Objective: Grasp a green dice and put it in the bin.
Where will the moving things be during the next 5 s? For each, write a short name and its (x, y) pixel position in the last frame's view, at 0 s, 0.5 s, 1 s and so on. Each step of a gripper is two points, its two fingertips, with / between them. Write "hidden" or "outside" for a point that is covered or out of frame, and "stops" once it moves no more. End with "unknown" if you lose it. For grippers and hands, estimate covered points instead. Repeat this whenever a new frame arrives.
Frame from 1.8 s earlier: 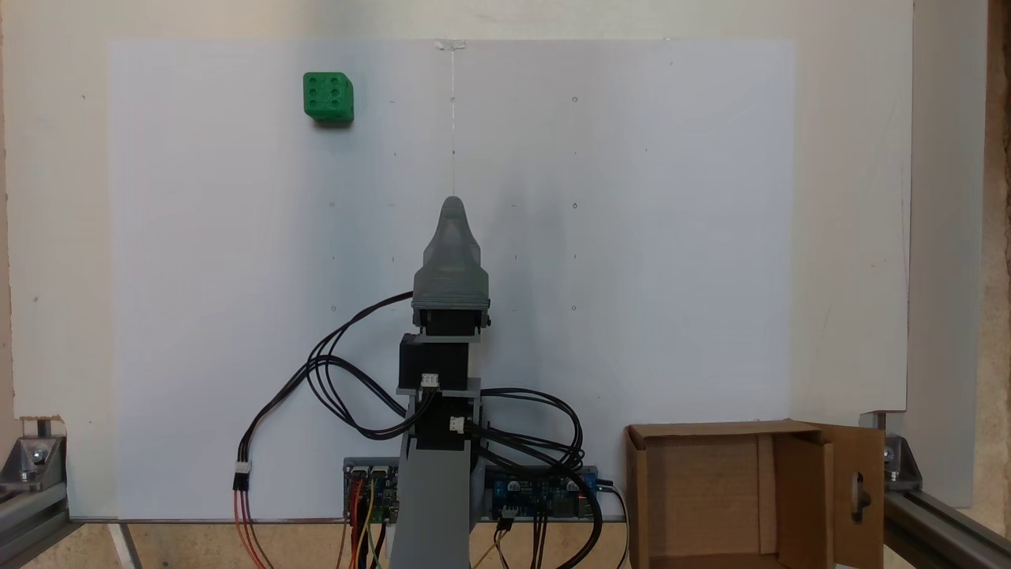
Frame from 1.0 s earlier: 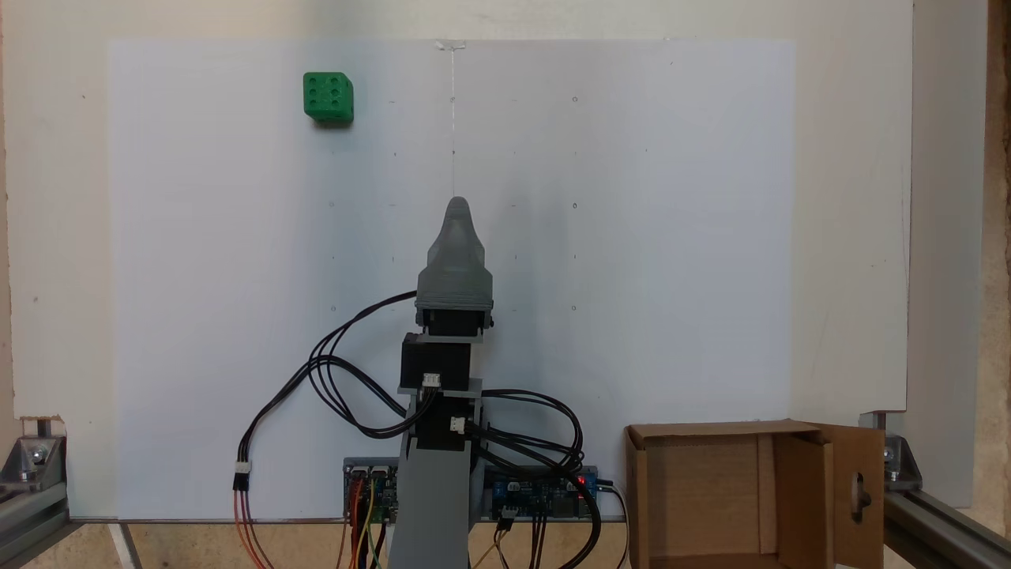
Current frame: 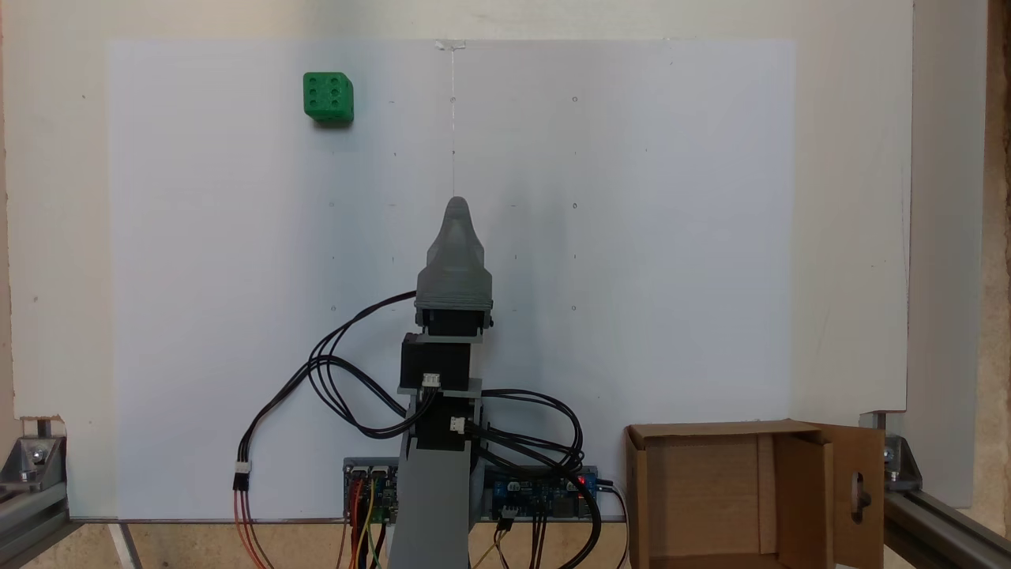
gripper: (456, 230)/(455, 220) (461, 172)/(459, 186) (464, 93)/(458, 138) (417, 145)/(411, 216) (344, 76)/(343, 156) (323, 64)/(322, 142) (326, 33)/(321, 110) (329, 20)/(321, 96) (317, 34)/(309, 106) (324, 43)/(316, 112) (330, 47)/(320, 114)

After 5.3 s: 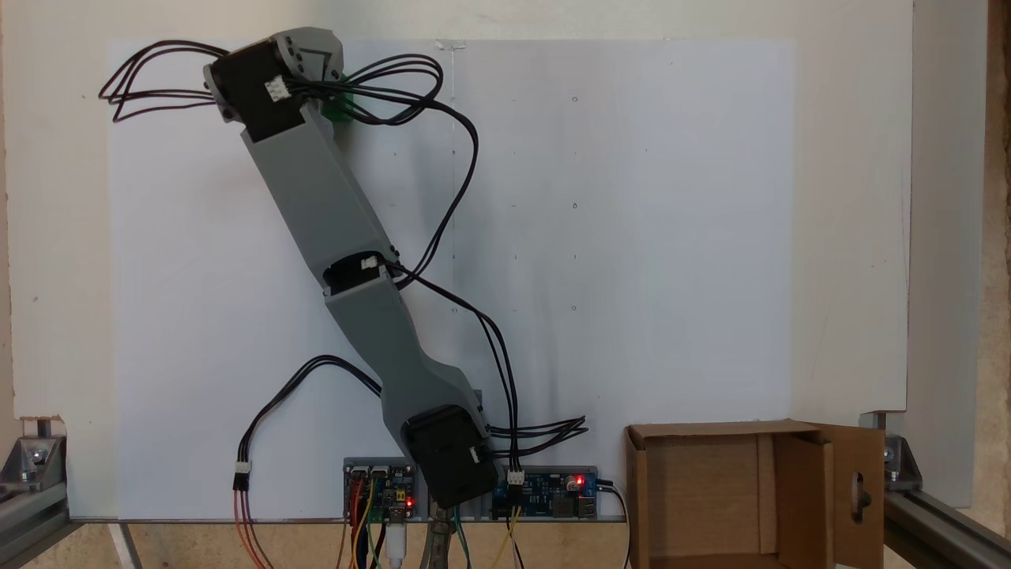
gripper: (332, 49)/(322, 115) (337, 56)/(327, 120) (342, 63)/(332, 124) (346, 69)/(335, 129) (345, 71)/(335, 131) (341, 75)/(332, 134) (344, 73)/(334, 131) (346, 70)/(336, 126) (345, 93)/(339, 123) (346, 99)/(341, 128) (316, 60)/(311, 97)

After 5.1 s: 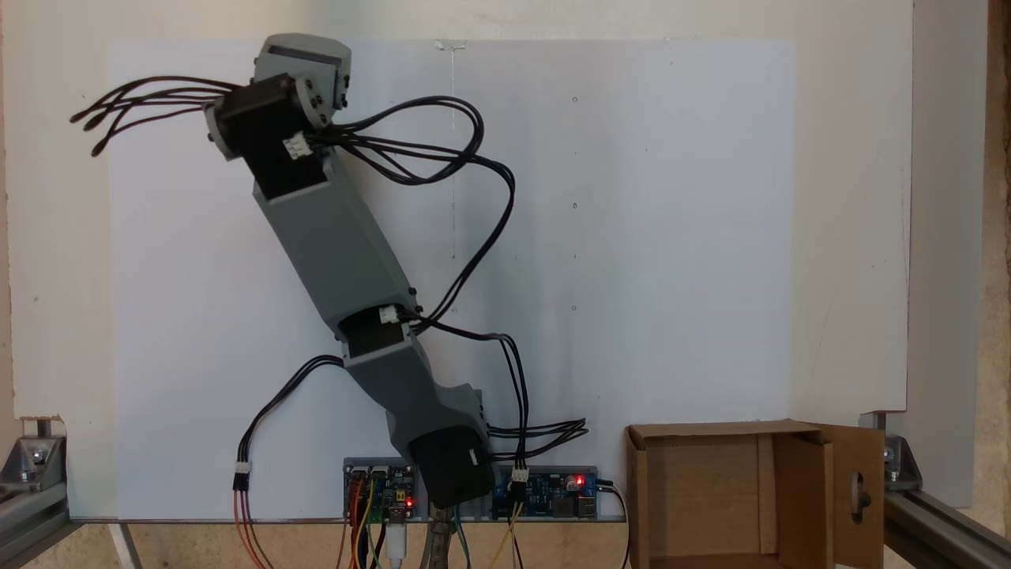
green dice: hidden hidden hidden (677, 431) (723, 481) (750, 511) hidden (697, 540) stops
gripper: (330, 65)/(324, 102) (500, 194)/(479, 224) (643, 301)/(616, 321) (737, 450)/(701, 453) (771, 515)/(736, 512) (802, 527)/(759, 522) (859, 499)/(812, 495) (859, 303)/(797, 316) (600, 92)/(574, 153) (390, 133)/(408, 182) (427, 164)/(438, 198)

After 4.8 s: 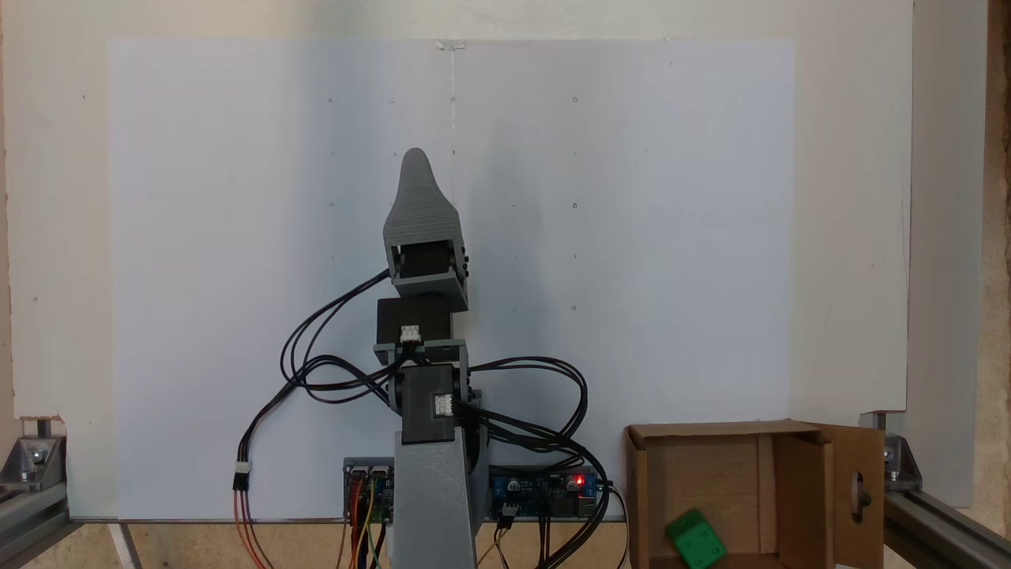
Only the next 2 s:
gripper: (411, 149)/(425, 188) (441, 177)/(450, 197) (447, 223)/(457, 214) stops

